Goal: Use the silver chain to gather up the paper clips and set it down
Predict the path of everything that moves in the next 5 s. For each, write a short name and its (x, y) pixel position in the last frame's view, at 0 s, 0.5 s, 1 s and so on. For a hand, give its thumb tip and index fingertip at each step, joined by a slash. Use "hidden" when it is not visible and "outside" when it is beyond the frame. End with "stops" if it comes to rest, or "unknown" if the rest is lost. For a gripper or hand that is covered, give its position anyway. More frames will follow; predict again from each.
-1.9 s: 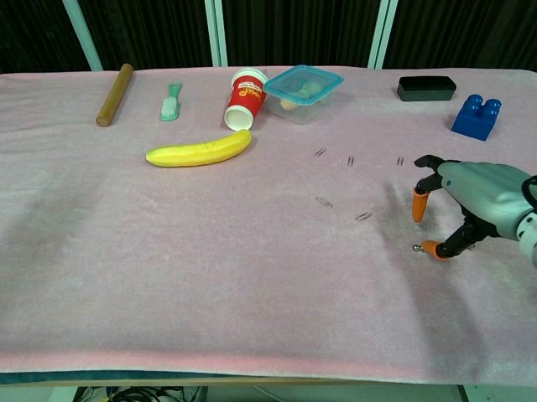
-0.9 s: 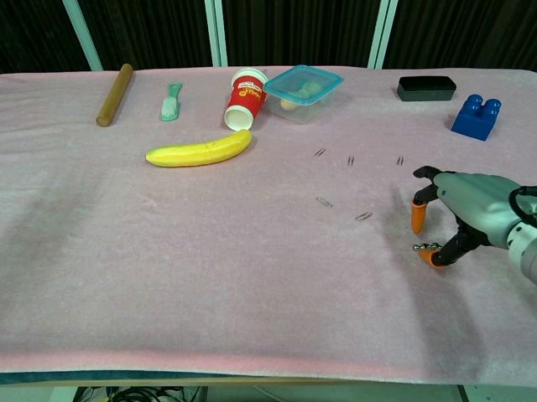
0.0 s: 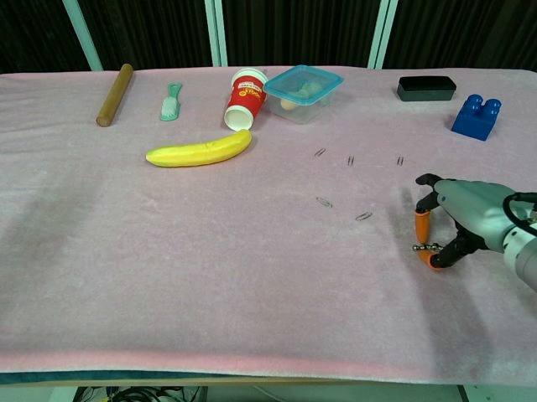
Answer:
silver bead chain: (444, 247) (443, 248) (442, 247) (445, 248) (441, 221) (439, 182) (399, 138) (372, 146) (367, 178) (361, 188) (359, 173)
metal paper clip: (363, 216) (363, 216) (363, 216) (363, 216) (363, 216) (363, 216) (363, 216) (363, 216) (363, 216) (364, 210) (362, 196)
robot hand with orange fingertips: (419, 252)/(423, 243) (417, 253)/(420, 244) (415, 252)/(417, 243) (416, 247)/(420, 239) (418, 215)/(422, 205) (423, 168)/(429, 159) (392, 120)/(399, 112) (367, 129)/(374, 122) (362, 162)/(368, 156) (355, 171)/(362, 165) (353, 157)/(361, 151)

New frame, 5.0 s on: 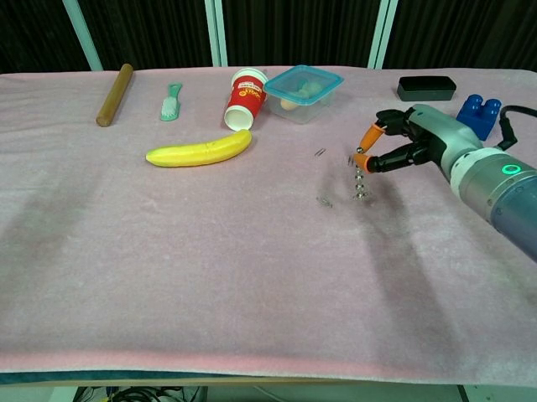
silver bead chain: (359, 173) (337, 171) (318, 174) (314, 180) (322, 178) (349, 146) (364, 115) (355, 113) (343, 118) (332, 125) (321, 129)
metal paper clip: (362, 196) (339, 193) (321, 196) (317, 202) (324, 200) (350, 168) (364, 137) (354, 135) (342, 139) (331, 145) (321, 149)
metal paper clip: (324, 202) (324, 202) (324, 202) (324, 202) (328, 201) (352, 169) (366, 139) (356, 136) (345, 141) (333, 147) (322, 151)
robot hand with orange fingertips: (353, 157)/(361, 151) (331, 154)/(338, 148) (313, 157)/(319, 152) (308, 164)/(316, 158) (317, 162)/(323, 156) (345, 129)/(351, 123) (360, 97)/(367, 92) (352, 96)/(360, 91) (340, 102)/(347, 98) (329, 108)/(336, 104) (318, 112)/(325, 108)

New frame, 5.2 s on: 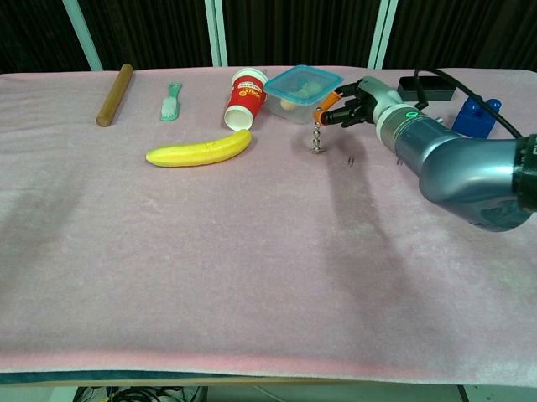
silver bead chain: (317, 130) (321, 125) (336, 128) (348, 141) (351, 135) (372, 128) (404, 132) (411, 140) (410, 148) (408, 143) (422, 141)
metal paper clip: (317, 150) (320, 145) (335, 147) (346, 157) (349, 150) (369, 144) (401, 149) (407, 156) (407, 163) (405, 159) (420, 156)
metal paper clip: (319, 152) (322, 146) (336, 149) (347, 159) (350, 152) (370, 146) (402, 150) (408, 158) (408, 164) (406, 160) (422, 157)
metal paper clip: (318, 151) (321, 145) (336, 148) (346, 158) (349, 152) (369, 146) (401, 150) (407, 158) (407, 164) (405, 160) (420, 157)
metal paper clip: (351, 161) (351, 161) (351, 161) (351, 160) (354, 154) (373, 150) (404, 154) (411, 160) (411, 164) (409, 161) (423, 159)
metal paper clip: (400, 161) (400, 161) (400, 161) (400, 161) (400, 161) (400, 161) (401, 161) (403, 162) (403, 163) (401, 160) (417, 158)
robot hand with orange fingertips: (314, 114)/(321, 109) (318, 110)/(324, 105) (334, 114)/(340, 109) (347, 128)/(353, 123) (350, 121)/(357, 117) (370, 115)/(378, 110) (403, 119)/(410, 114) (409, 127)/(417, 122) (407, 135)/(414, 130) (405, 131)/(412, 126) (418, 130)/(426, 124)

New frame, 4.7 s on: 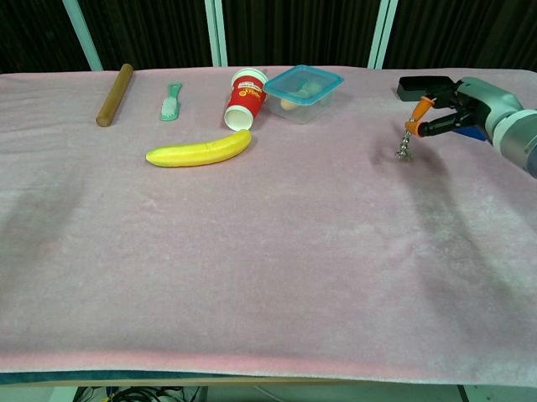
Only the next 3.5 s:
silver bead chain: (407, 137) (434, 144) (461, 156) (454, 191) (440, 195) (432, 198) stops
metal paper clip: (404, 154) (435, 157) (466, 165) (474, 187) (463, 189) (456, 191) stops
metal paper clip: (404, 156) (437, 159) (468, 166) (476, 187) (464, 189) (457, 190) stops
metal paper clip: (404, 156) (435, 159) (466, 166) (475, 186) (463, 188) (456, 188) stops
metal paper clip: (407, 157) (438, 160) (468, 167) (475, 183) (463, 184) (456, 185) stops
metal paper clip: (400, 156) (431, 159) (462, 167) (472, 184) (461, 185) (454, 186) stops
robot hand with orange fingertips: (405, 125)/(413, 120) (430, 135)/(437, 128) (454, 150)/(459, 143) (430, 202)/(434, 193) (427, 207)/(403, 167) (454, 184)/(418, 117) (498, 145)/(467, 64) outside

